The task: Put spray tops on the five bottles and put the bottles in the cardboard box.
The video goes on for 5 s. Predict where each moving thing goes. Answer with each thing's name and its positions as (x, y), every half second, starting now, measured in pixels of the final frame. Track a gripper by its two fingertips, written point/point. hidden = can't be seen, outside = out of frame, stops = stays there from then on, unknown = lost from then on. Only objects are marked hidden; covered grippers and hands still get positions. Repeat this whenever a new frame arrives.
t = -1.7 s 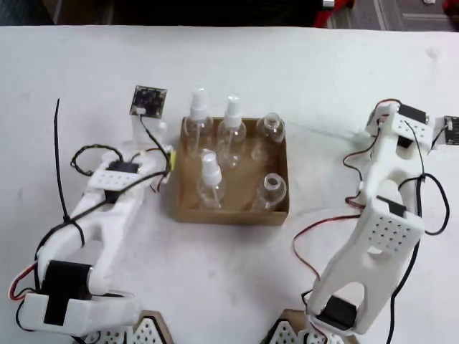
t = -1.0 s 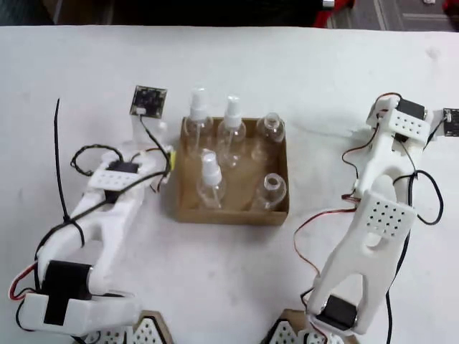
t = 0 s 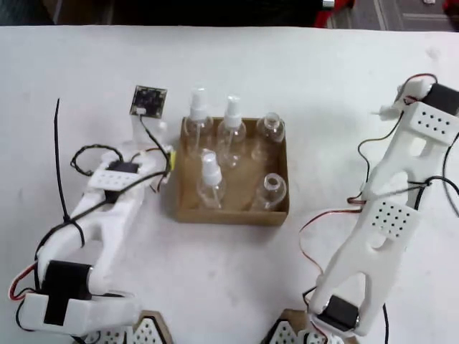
white spray top with tube: (382, 113) (393, 93) (399, 80) (388, 88) (368, 108) (355, 118) (337, 130) (331, 138) (316, 116) (298, 76) (291, 81)
right gripper: (401, 116)/(405, 104) (410, 87)/(417, 78) (418, 49)/(430, 41) (410, 24)/(429, 23) (384, 34)/(409, 41) (359, 43)/(384, 45) (332, 62)/(357, 61) (324, 76)/(351, 74) (309, 59)/(333, 55) (291, 26)/(314, 22) (285, 35)/(306, 32)

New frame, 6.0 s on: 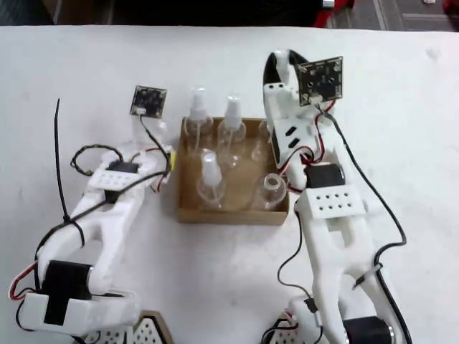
white spray top with tube: (278, 92) (273, 109) (272, 120) stops
white spray top with tube: (359, 209) (359, 209) (359, 209) (359, 209) (359, 209) (359, 209) (359, 209) (359, 209) (359, 208) (361, 204) (371, 192)
right gripper: (273, 53)/(290, 50) (266, 73)/(283, 71) (266, 89)/(282, 86) (271, 90)/(296, 86) (302, 84)/(333, 75) (370, 134)/(398, 115) (397, 175)/(422, 153) (389, 205)/(408, 186) (384, 211)/(394, 193) (380, 208)/(386, 195) (388, 192)/(396, 180)

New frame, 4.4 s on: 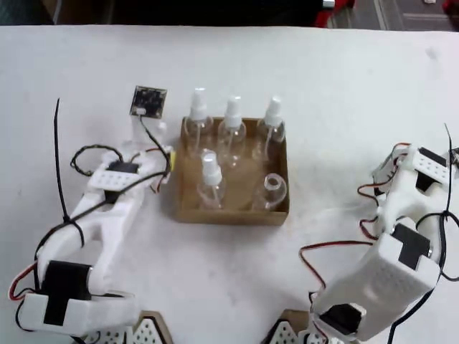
white spray top with tube: (359, 206) (369, 195) (391, 169) (420, 135) (398, 133) (364, 139) (336, 140) (314, 137) (294, 136) (285, 148) (278, 161)
right gripper: (379, 211)/(384, 198) (386, 196)/(394, 183) (413, 162)/(418, 150) (451, 117)/(452, 106) (423, 102)/(433, 94) (379, 94)/(400, 91) (344, 94)/(369, 92) (317, 98)/(339, 95) (293, 102)/(313, 99) (283, 114)/(301, 111) (274, 129)/(290, 127)

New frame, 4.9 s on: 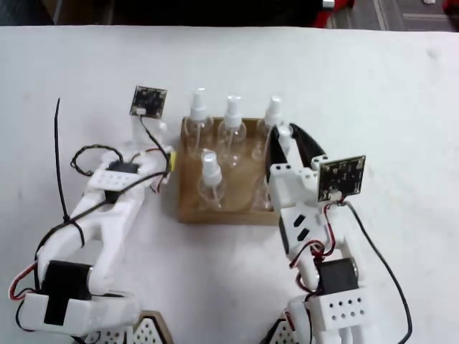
white spray top with tube: (278, 159) (275, 171) (277, 172) (277, 176) stops
left gripper: (158, 168)/(164, 169) (158, 168)/(164, 169) (159, 168)/(164, 169) (159, 168)/(165, 169) (160, 168)/(165, 169) (161, 168)/(166, 169) (159, 168)/(165, 169) (145, 165)/(150, 166) (105, 147)/(111, 147) (71, 150)/(77, 149) (87, 189)/(93, 190)
right gripper: (275, 126)/(291, 123) (271, 142)/(285, 140) (273, 143)/(290, 141) (274, 150)/(299, 147) (275, 153)/(307, 147) (277, 152)/(310, 145) (295, 148)/(339, 143) (329, 145)/(350, 142) (346, 173)/(354, 173) (352, 223)/(360, 222) (339, 222)/(347, 222)

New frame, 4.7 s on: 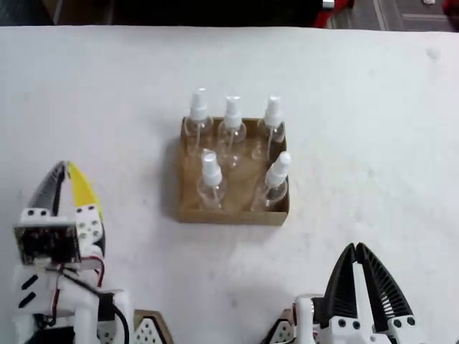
left gripper: (63, 161)/(69, 161) (103, 208)/(108, 208) (119, 231)/(125, 231) (118, 239)/(124, 240) (117, 245)/(123, 246) stops
right gripper: (352, 243)/(360, 242) (331, 208)/(338, 208) (330, 205)/(337, 206) (332, 230)/(339, 231) (328, 247)/(335, 249) stops

